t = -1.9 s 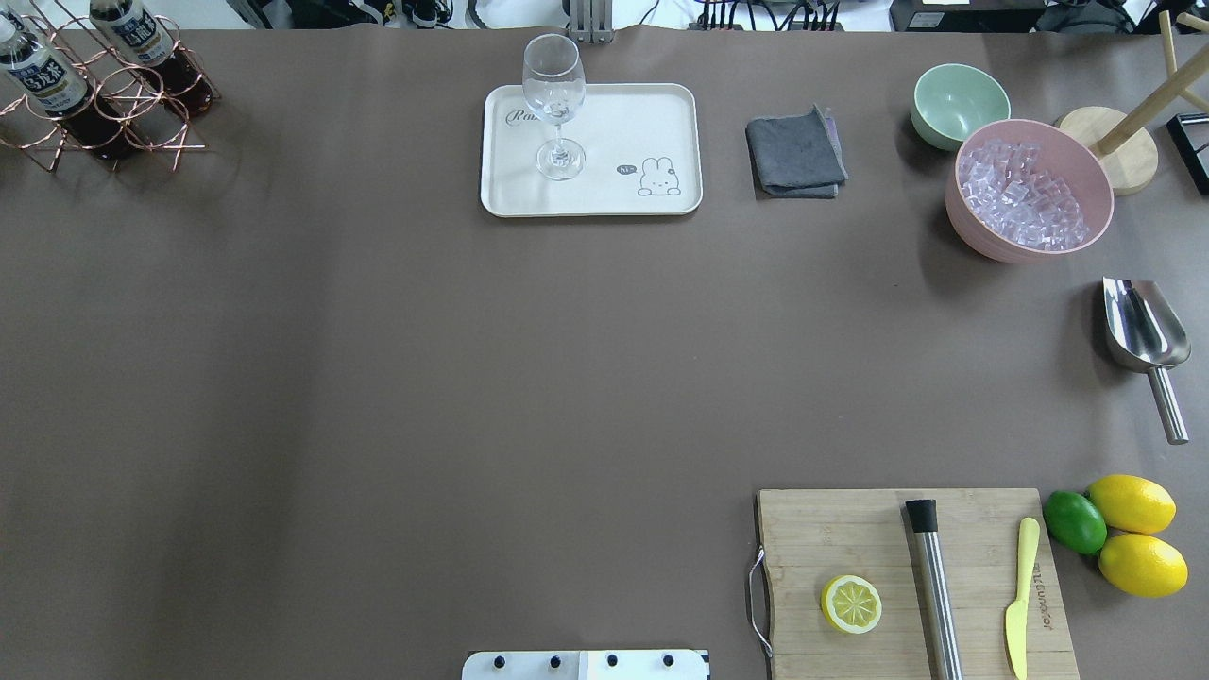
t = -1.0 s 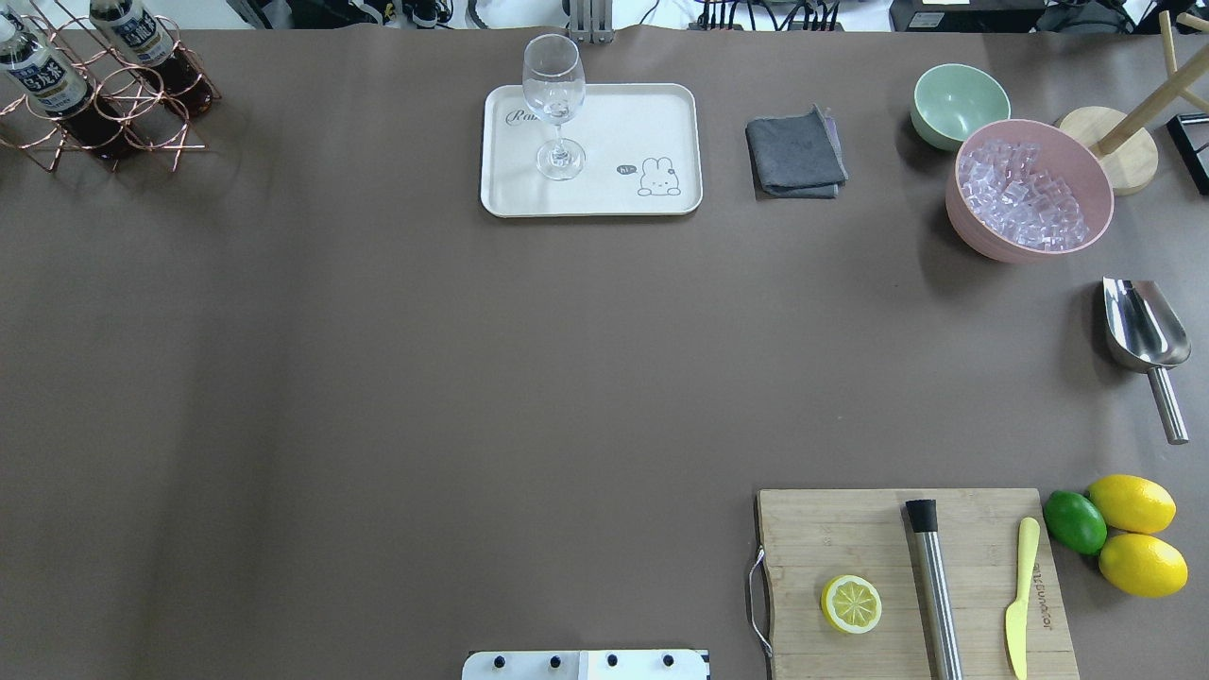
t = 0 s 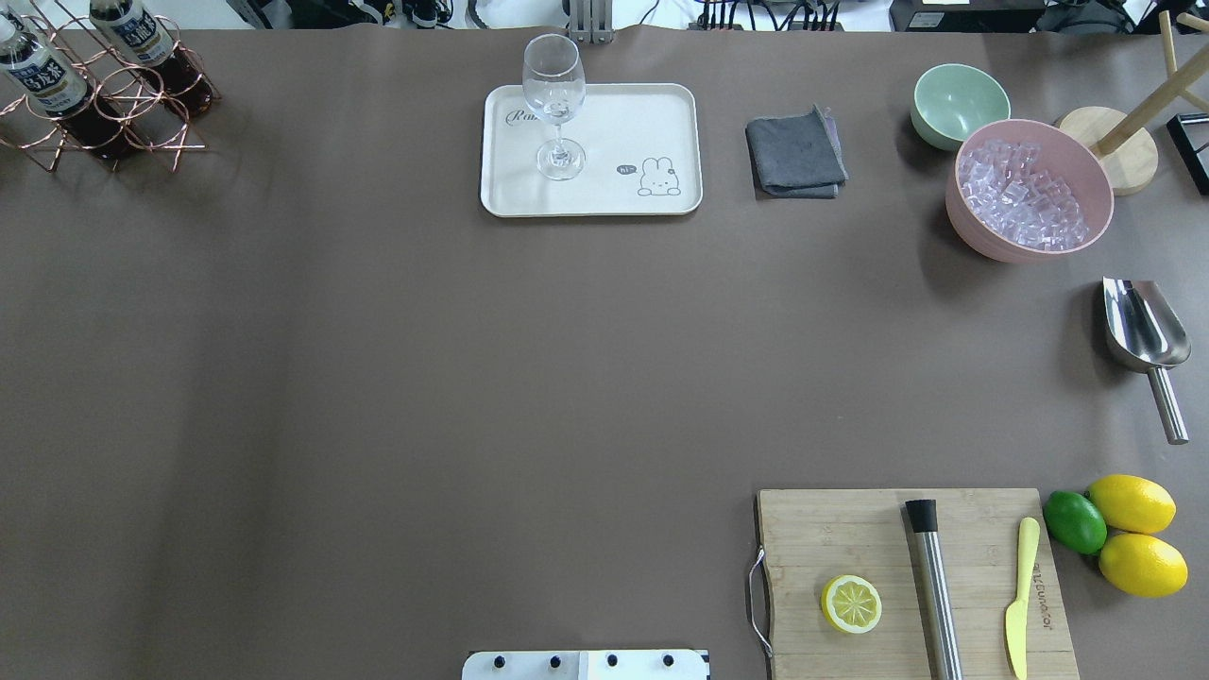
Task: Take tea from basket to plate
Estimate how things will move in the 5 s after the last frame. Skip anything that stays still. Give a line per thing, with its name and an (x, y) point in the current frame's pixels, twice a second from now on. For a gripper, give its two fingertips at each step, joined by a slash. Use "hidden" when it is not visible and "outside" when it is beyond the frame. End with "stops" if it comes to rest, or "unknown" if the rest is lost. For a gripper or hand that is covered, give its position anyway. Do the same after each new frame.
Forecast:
robot's right gripper: outside outside outside outside outside (1135, 171)/(1180, 143) (1102, 157)/(1137, 112) (1097, 147)/(1128, 92) (1099, 161)/(1122, 101) (1020, 220)/(1029, 146) (895, 257)/(893, 175)

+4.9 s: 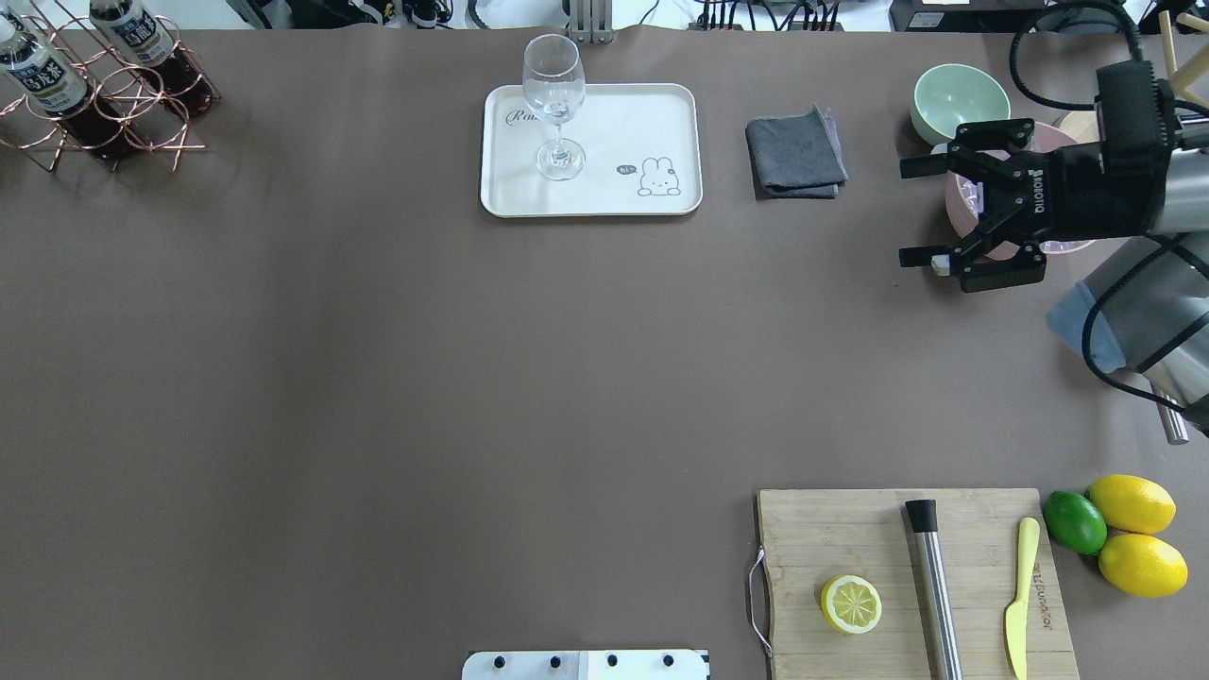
copper wire bottle basket: (98, 87) (98, 87) (111, 113) (124, 142) (246, 214) (459, 320) (546, 338) (582, 349) stops
tea bottle with white cap: (153, 47) (153, 47) (174, 73) (197, 101) (323, 166) (534, 262) (614, 277) (646, 297) stops
tea bottle with white cap: (64, 91) (64, 91) (78, 121) (93, 155) (223, 238) (448, 352) (539, 369) (575, 387) stops
tea bottle with white cap: (19, 57) (19, 57) (26, 80) (33, 106) (154, 184) (370, 281) (457, 297) (495, 324) stops
robot's left gripper: outside outside outside outside (97, 55)/(95, 29) (380, 203)/(378, 176) (523, 260)/(520, 234) (578, 276)/(575, 252) (585, 275)/(581, 251) (580, 275)/(577, 251) (573, 272)/(569, 247)
robot's right gripper: (906, 252)/(905, 171) (851, 308)/(840, 224) (832, 351)/(811, 264) (840, 336)/(821, 250) (859, 323)/(841, 236) (871, 311)/(854, 225) (873, 311)/(856, 226) (875, 312)/(858, 227) (873, 311)/(857, 225) (867, 305)/(853, 221) (817, 270)/(815, 191)

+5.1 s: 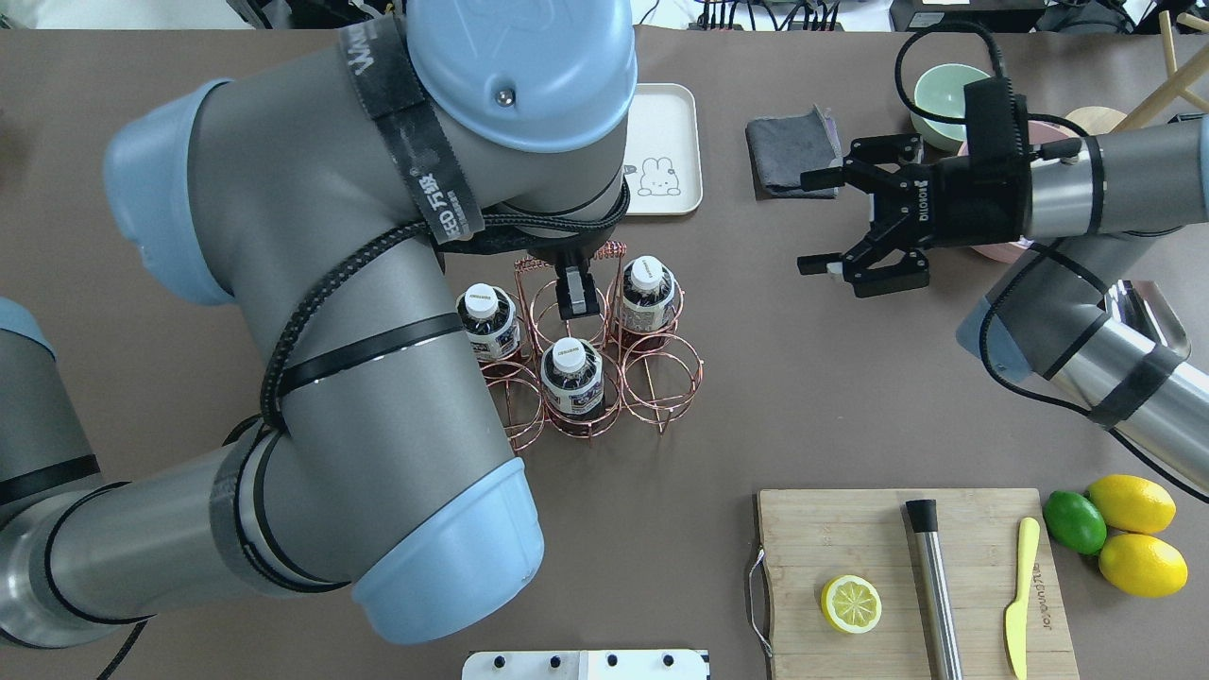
copper wire bottle basket: (580, 346) (579, 344) (578, 344) (578, 344) (578, 345) (578, 344) (578, 342) (578, 342) (577, 341) (528, 320) (432, 281)
tea bottle with white cap: (646, 300) (646, 299) (646, 300) (646, 300) (646, 299) (647, 289) (648, 280) (646, 248) (683, 149) (707, 77) (711, 40)
tea bottle with white cap: (572, 382) (572, 382) (572, 382) (572, 382) (573, 383) (575, 379) (578, 376) (578, 376) (578, 375) (526, 353) (422, 311)
tea bottle with white cap: (491, 327) (491, 327) (491, 327) (492, 327) (493, 329) (492, 331) (491, 332) (491, 332) (490, 332) (439, 307) (339, 256)
robot's left gripper: (572, 271)/(568, 247) (571, 267)/(567, 243) (569, 267)/(565, 243) (571, 269)/(568, 245) (572, 270)/(569, 245) (566, 268)/(562, 244) (560, 271)/(557, 247) (560, 274)/(557, 249) (561, 275)/(557, 251) (530, 227)/(526, 202) (384, 140)/(382, 113)
robot's right gripper: (799, 264)/(800, 186) (705, 271)/(712, 192) (658, 319)/(664, 238) (640, 328)/(646, 246) (628, 330)/(634, 255) (631, 304)/(636, 258) (641, 267)/(645, 238) (642, 227)/(648, 196) (662, 118)/(672, 87) outside outside

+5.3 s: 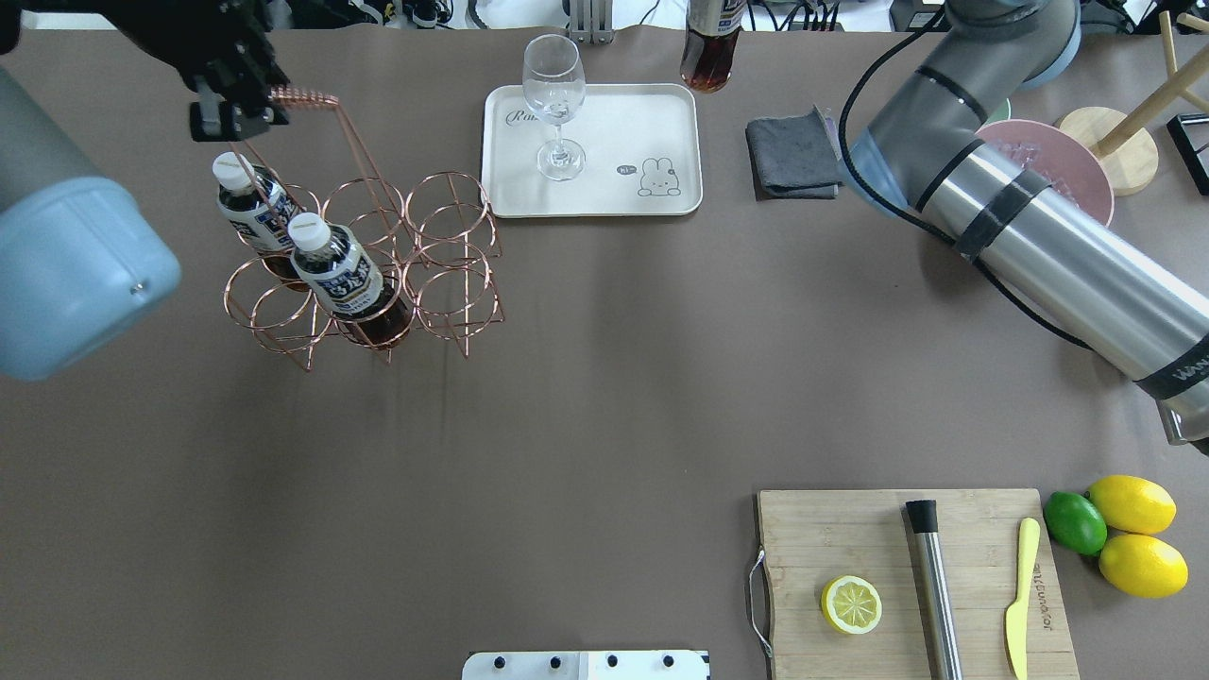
copper wire bottle basket: (365, 253) (249, 166) (126, 113) (96, 107) stops
tea bottle with white cap: (714, 15) (677, 68) (657, 101) (653, 108) stops
tea bottle with white cap: (350, 281) (218, 189) (94, 129) (58, 122) (46, 125) stops
tea bottle with white cap: (268, 221) (163, 126) (42, 71) (16, 71) (15, 76) stops
robot's left gripper: (273, 117)/(274, 90) (63, 3)/outside outside outside outside outside outside outside outside outside outside
robot's right gripper: outside (661, 14)/outside (644, 47)/(663, 33) (641, 55)/(660, 41) (639, 54)/(663, 36) (637, 41)/outside outside (819, 3)/outside (1002, 100)/(1065, 92) (1171, 224)/outside outside

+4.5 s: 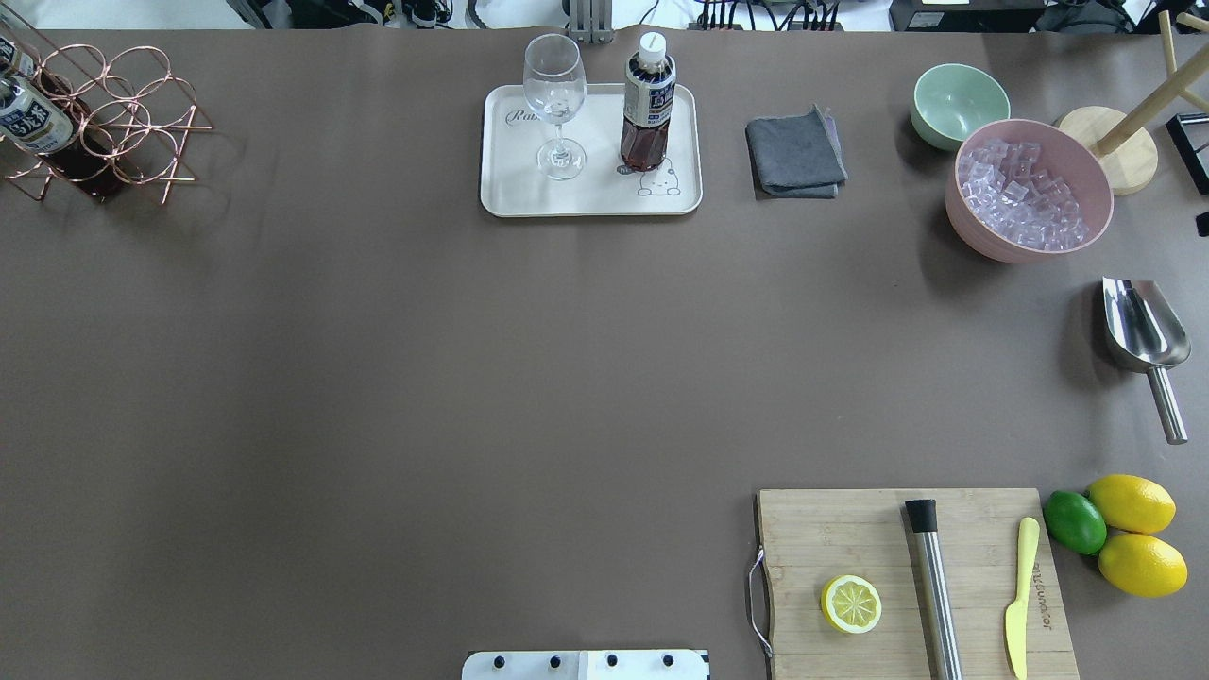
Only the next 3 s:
robot's right gripper: (1179, 229)/outside outside outside stops

